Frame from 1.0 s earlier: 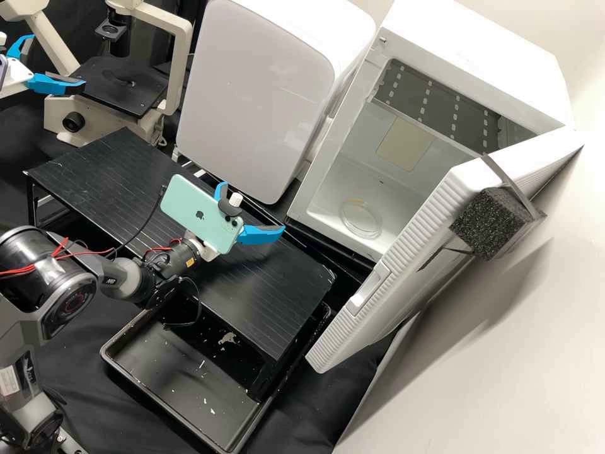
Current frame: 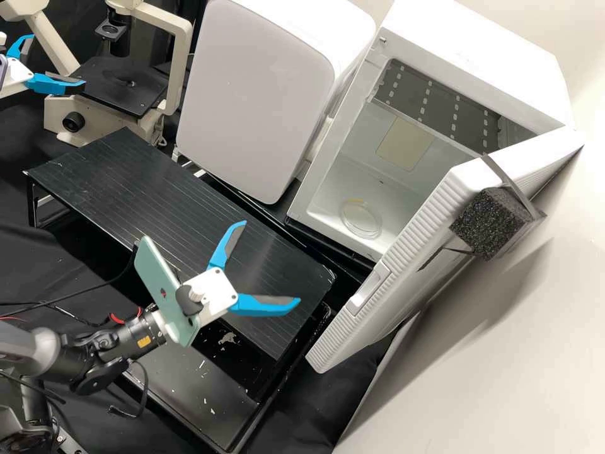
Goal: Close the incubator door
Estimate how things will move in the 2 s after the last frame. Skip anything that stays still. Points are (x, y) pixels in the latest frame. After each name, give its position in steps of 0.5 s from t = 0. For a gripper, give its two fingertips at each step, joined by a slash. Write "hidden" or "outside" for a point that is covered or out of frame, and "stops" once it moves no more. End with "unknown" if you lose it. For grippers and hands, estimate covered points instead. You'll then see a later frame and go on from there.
white incubator door with foam block: (444, 248) (444, 248) (444, 248) (444, 248) (437, 232)
robot's right gripper: (290, 322)/(244, 237) (312, 413)/(290, 302) (332, 394)/(304, 294) (334, 393)/(306, 294) (327, 373)/(294, 276)

